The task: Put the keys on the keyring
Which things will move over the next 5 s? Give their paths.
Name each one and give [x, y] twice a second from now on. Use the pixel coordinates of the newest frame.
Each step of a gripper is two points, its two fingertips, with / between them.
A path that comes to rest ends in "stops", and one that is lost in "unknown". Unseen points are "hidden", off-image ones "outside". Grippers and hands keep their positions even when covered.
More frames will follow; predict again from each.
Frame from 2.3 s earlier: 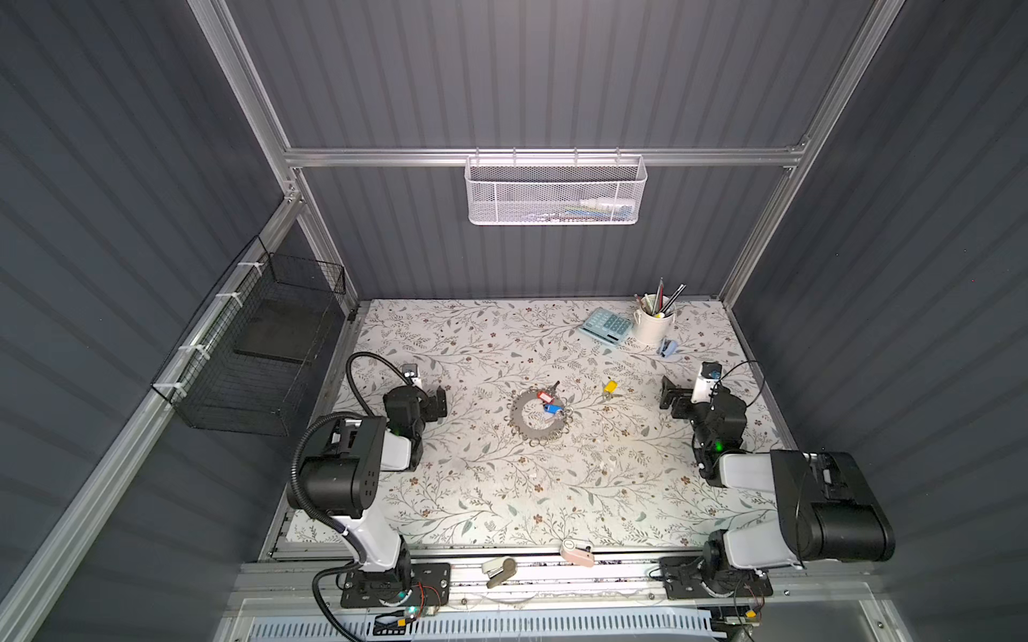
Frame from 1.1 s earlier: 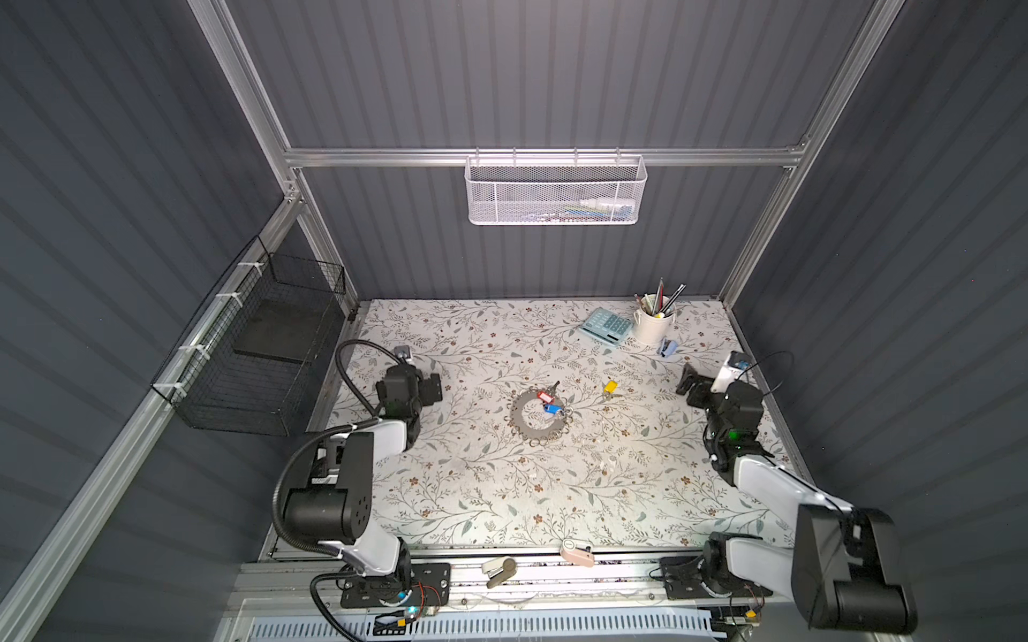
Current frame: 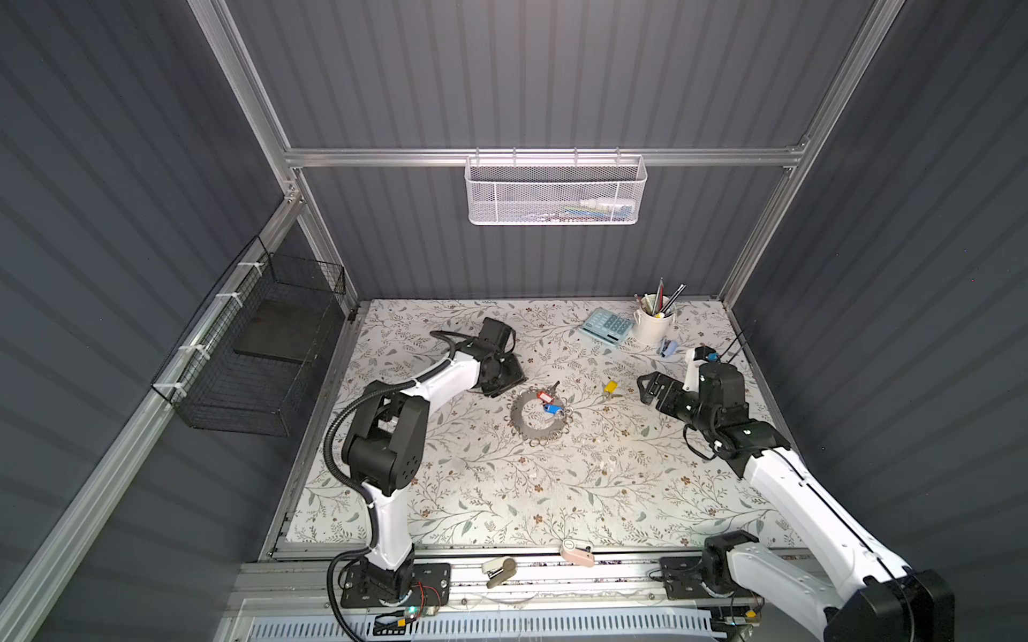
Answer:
robot's left gripper: [508, 387]/[524, 378] [510, 380]/[526, 381] [514, 388]/[525, 392] [521, 389]/[527, 391] [524, 393]/[524, 393] [524, 387]/[525, 387] [553, 377]/[554, 378] [515, 378]/[530, 382] [521, 387]/[534, 390] [534, 382]/[543, 385] [534, 382]/[543, 385]
robot's right gripper: [639, 379]/[671, 392] [629, 384]/[660, 394] [622, 388]/[652, 397] [622, 387]/[652, 397] [622, 387]/[652, 397] [622, 387]/[652, 397] [617, 378]/[646, 388] stops

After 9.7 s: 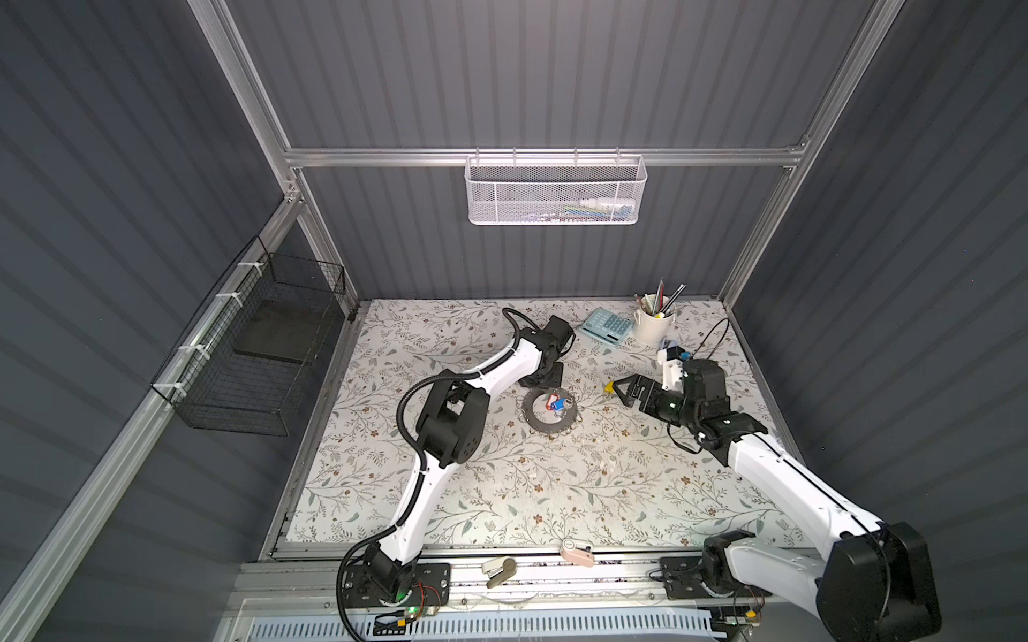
robot's left gripper: [542, 385]/[543, 385] [547, 383]/[548, 383] [568, 368]/[568, 368] [552, 369]/[564, 372] [557, 380]/[570, 388] [555, 382]/[567, 391] [556, 376]/[562, 381] [560, 374]/[568, 381] [561, 376]/[571, 383] stops
robot's right gripper: [614, 383]/[641, 394] [616, 376]/[643, 386] [619, 364]/[645, 373] [619, 363]/[645, 372] [620, 374]/[646, 384] stops

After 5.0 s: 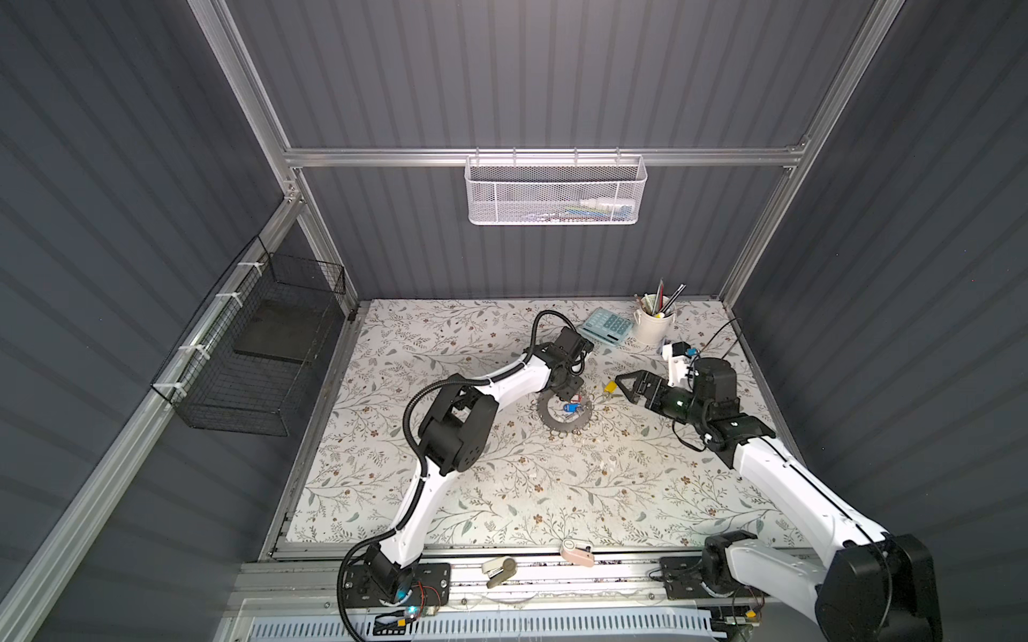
large metal keyring with red and blue keys: [564, 408] [564, 408] [564, 406] [561, 403] [561, 403] [564, 411] [564, 411] [563, 410] [561, 409] [559, 414] [558, 438]
robot's left gripper: [563, 381]/[572, 388] [563, 377]/[568, 381] [562, 376]/[567, 379] [561, 377]/[562, 377] [562, 379]/[563, 379] [565, 406]/[565, 407] [561, 373]/[571, 376] [557, 372]/[575, 375] [553, 378]/[568, 381] [558, 383]/[566, 385] [574, 411]/[582, 413]

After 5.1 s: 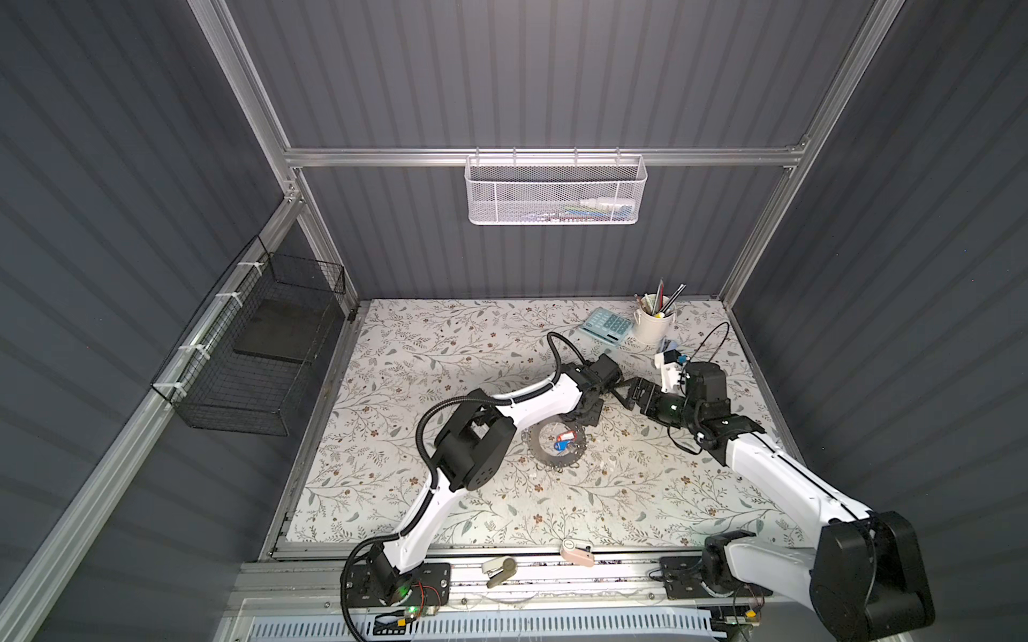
robot's left gripper: [575, 415]/[582, 417] [583, 399]/[597, 404] [568, 407]/[584, 413] [564, 412]/[580, 419] [558, 410]/[572, 417] [562, 412]/[571, 416] [563, 411]/[574, 415] [561, 413]/[571, 416] [564, 391]/[576, 395] [554, 407]/[564, 415] [555, 407]/[564, 414]

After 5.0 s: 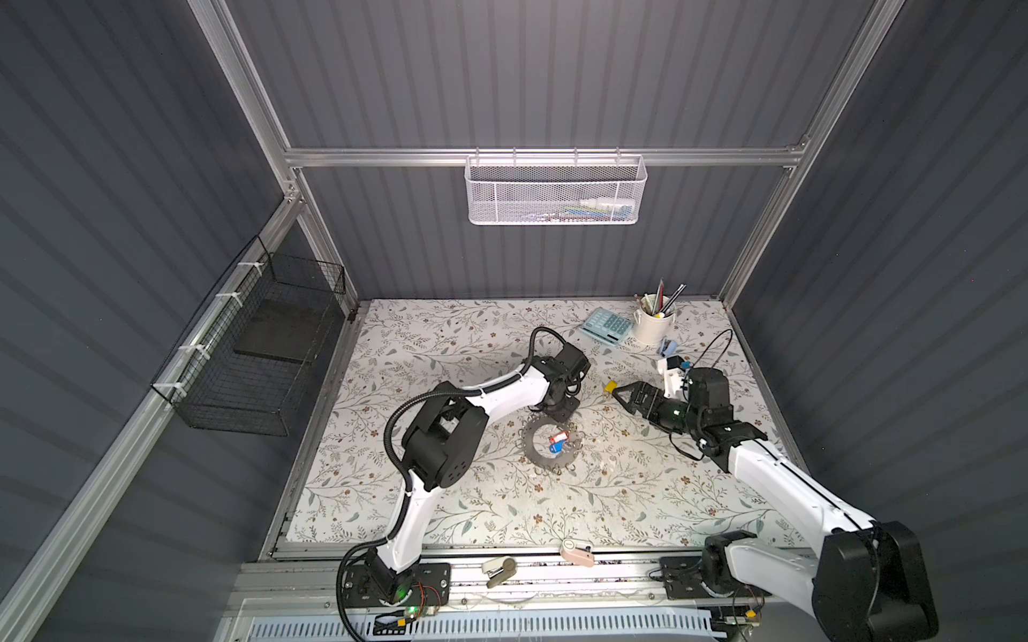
large metal keyring with red and blue keys: [551, 441] [553, 443] [553, 443] [553, 443] [553, 443] [553, 443] [553, 443] [553, 443] [555, 443] [561, 436] [578, 404]
robot's left gripper: [555, 408]/[564, 414] [556, 410]/[565, 417] [556, 396]/[568, 404] [558, 408]/[570, 418] [556, 413]/[567, 422] [558, 414]/[569, 422] [560, 413]/[568, 420] [561, 413]/[567, 417] [565, 415]/[566, 416] [568, 418]/[568, 418] [565, 387]/[566, 387]
robot's right gripper: [614, 391]/[636, 404] [614, 391]/[636, 404] [613, 391]/[636, 404] [613, 391]/[636, 404] [613, 391]/[636, 404] [613, 391]/[636, 404] [613, 391]/[636, 404] [613, 391]/[636, 404] [613, 391]/[636, 404] [614, 384]/[637, 396] [617, 349]/[638, 358]

